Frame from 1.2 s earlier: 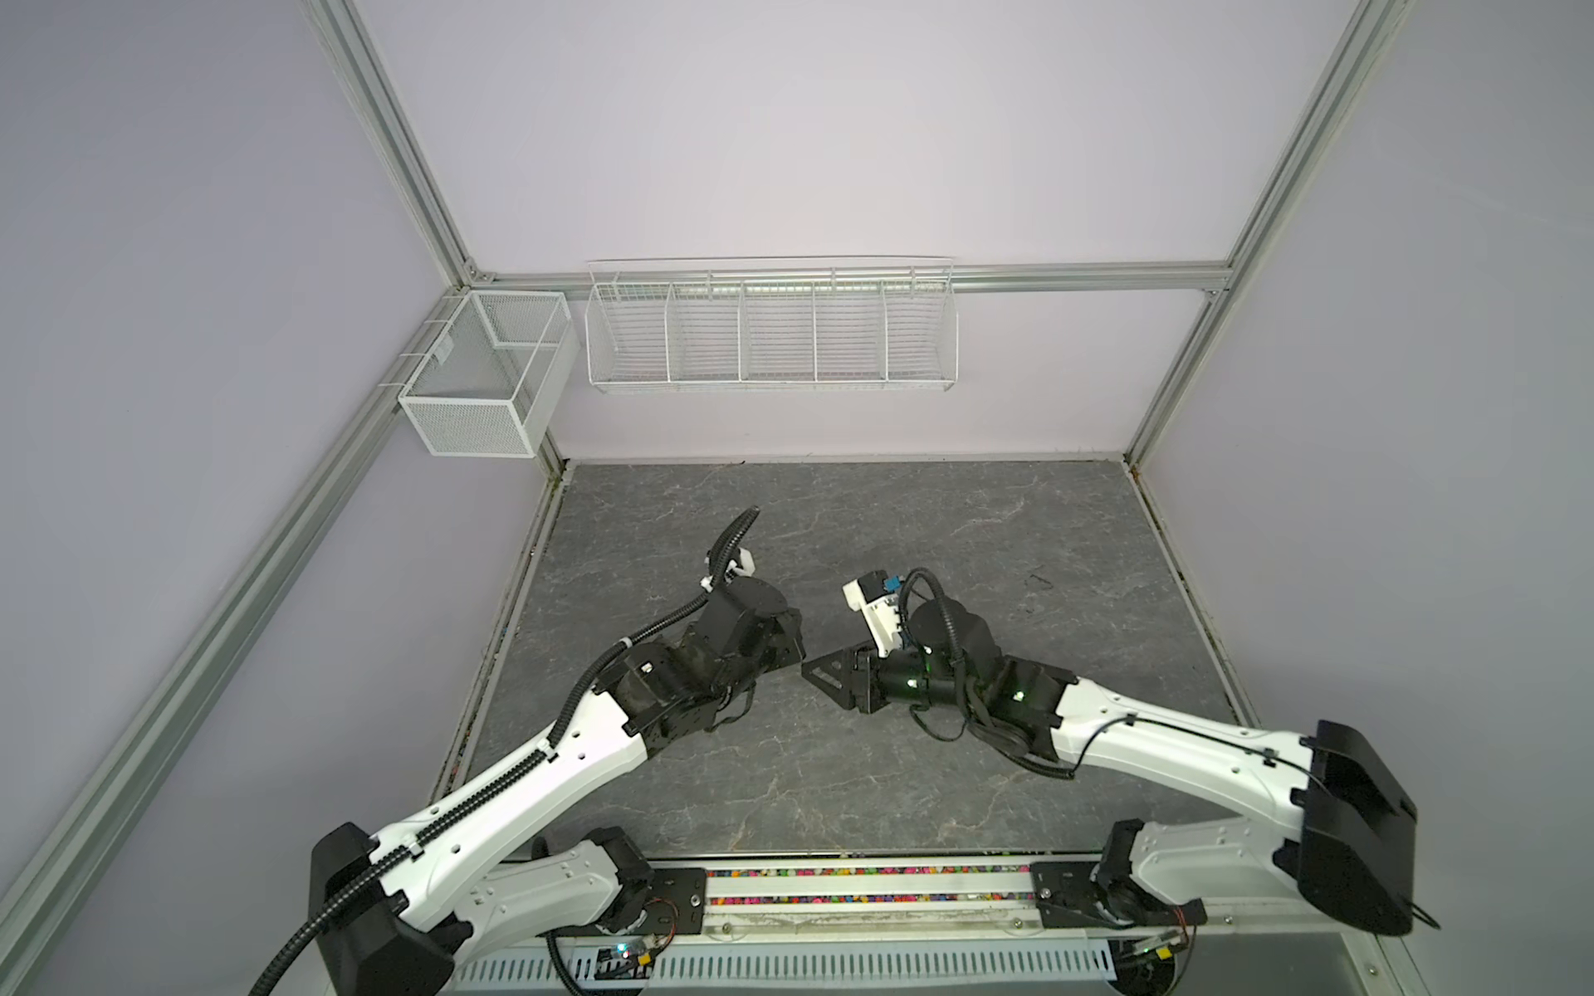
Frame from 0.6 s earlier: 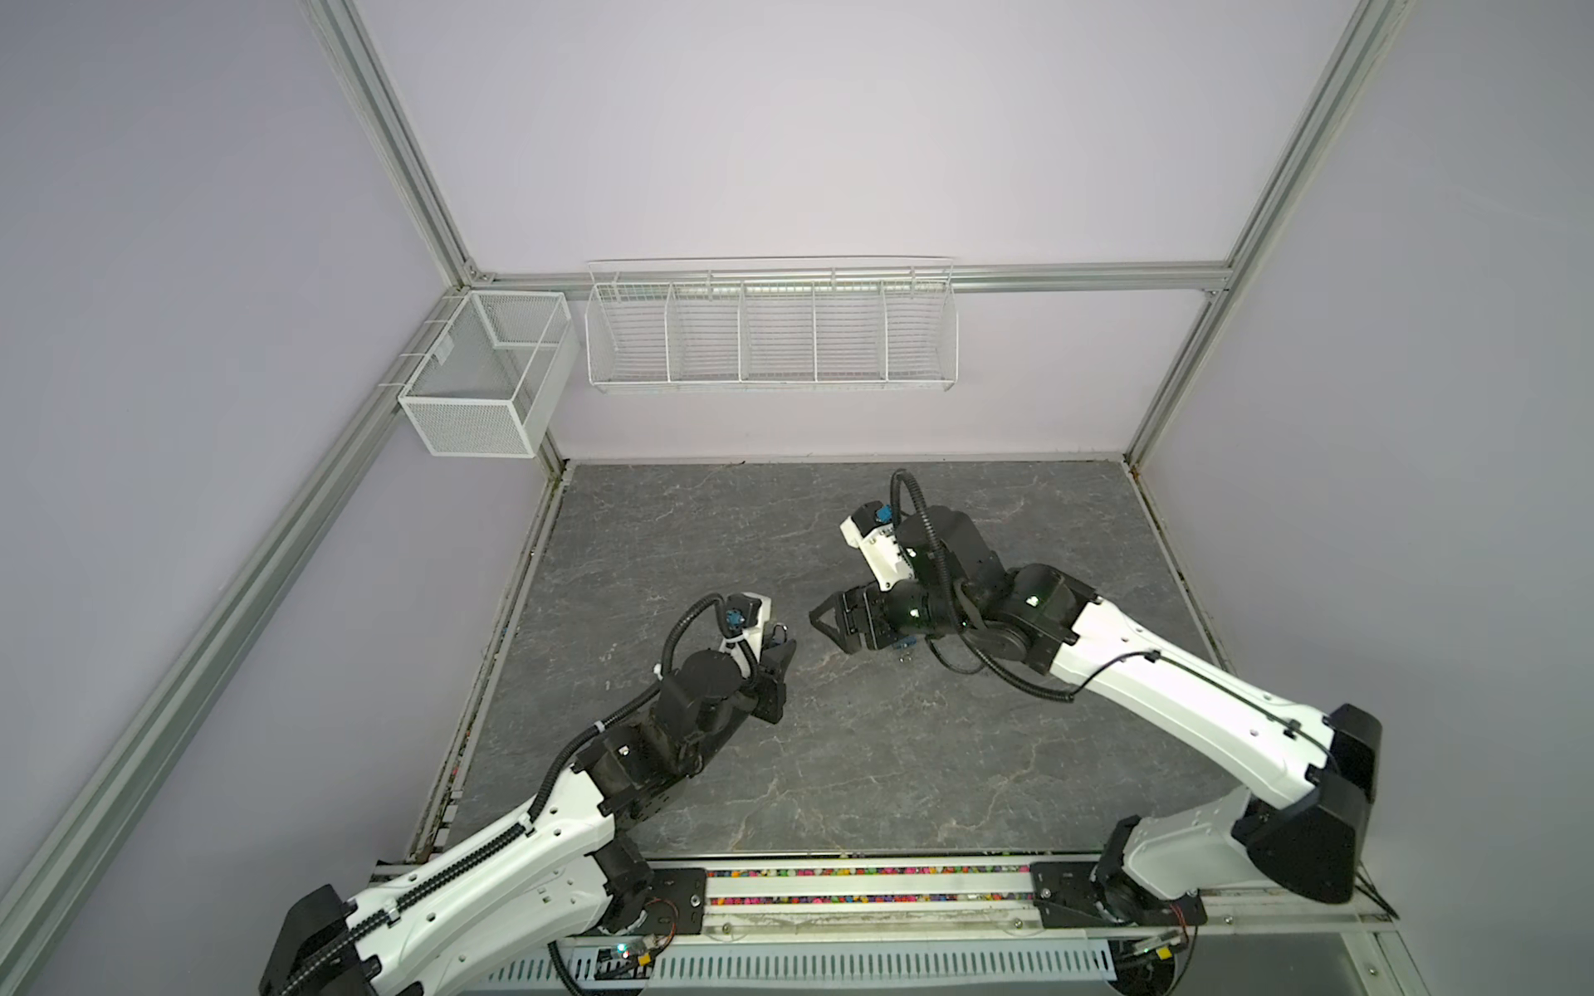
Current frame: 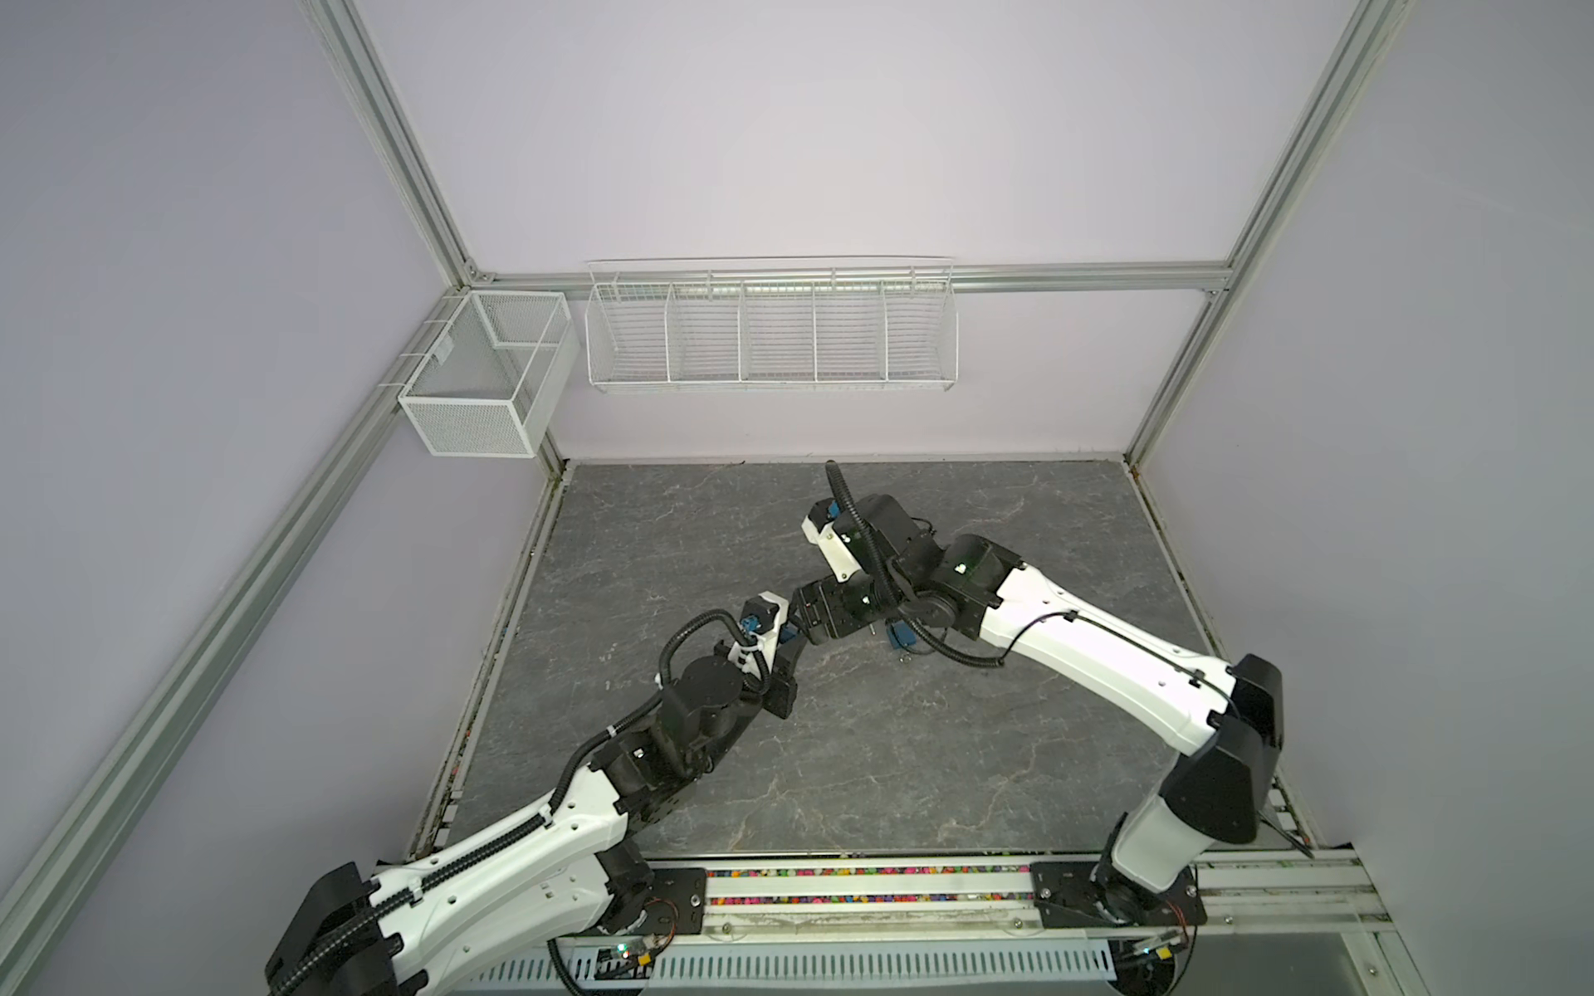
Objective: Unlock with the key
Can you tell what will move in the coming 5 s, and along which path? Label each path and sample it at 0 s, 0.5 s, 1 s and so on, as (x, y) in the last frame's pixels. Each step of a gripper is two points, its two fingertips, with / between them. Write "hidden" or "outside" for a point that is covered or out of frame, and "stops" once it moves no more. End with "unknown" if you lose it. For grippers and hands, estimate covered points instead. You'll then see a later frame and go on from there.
robot's left gripper: (789, 625)/(804, 633) (782, 625)/(798, 632) (782, 627)/(798, 635) (787, 624)/(803, 632) (788, 615)/(804, 622) (786, 613)/(802, 620) (784, 604)/(801, 609) (773, 628)/(789, 631) (787, 667)/(802, 669) (790, 680)/(805, 682) (782, 682)/(805, 685)
robot's right gripper: (790, 614)/(840, 592) (791, 601)/(842, 577) (825, 611)/(869, 582) (813, 605)/(831, 579) (801, 613)/(812, 597) (796, 615)/(801, 608) (798, 604)/(801, 601) (822, 594)/(846, 580) (871, 641)/(907, 639) (884, 640)/(923, 642) (887, 632)/(928, 634)

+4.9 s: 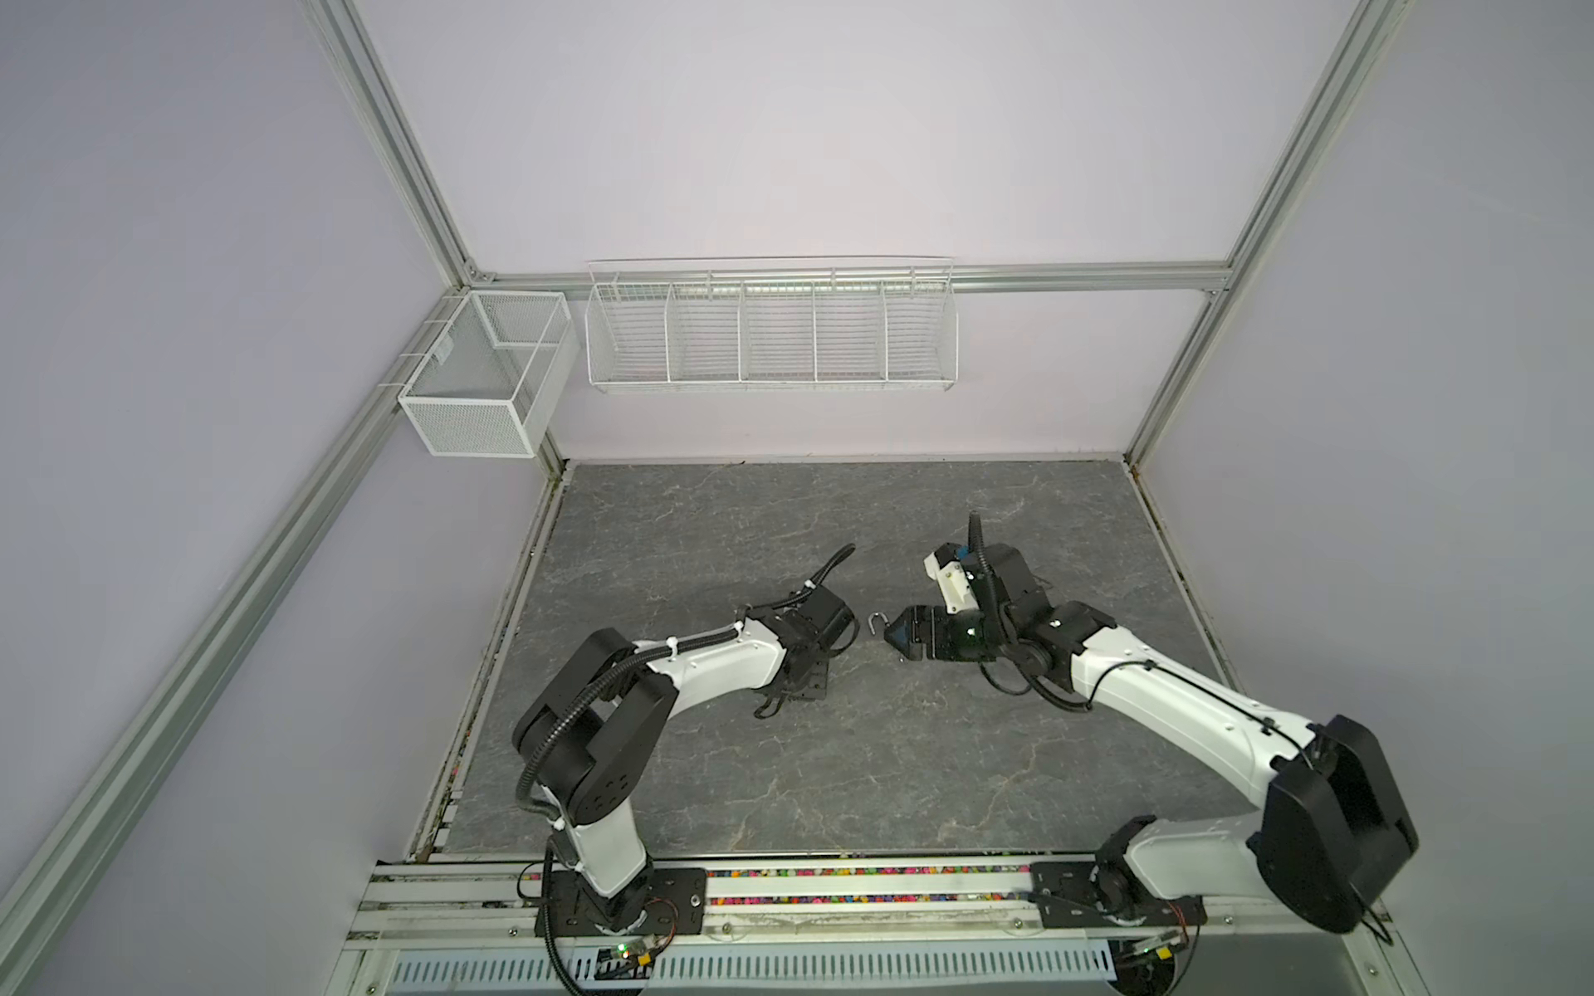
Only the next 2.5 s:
robot's left gripper: (784, 682)/(805, 684) (781, 659)/(814, 661) (664, 593)/(734, 575) (550, 621)/(615, 588) (588, 605)/(652, 587) (592, 593)/(655, 577)
robot's right gripper: (886, 635)/(926, 637) (904, 614)/(948, 618) (1005, 584)/(1059, 597) (1086, 609)/(1147, 632) (1053, 597)/(1110, 605) (1040, 595)/(1094, 597)

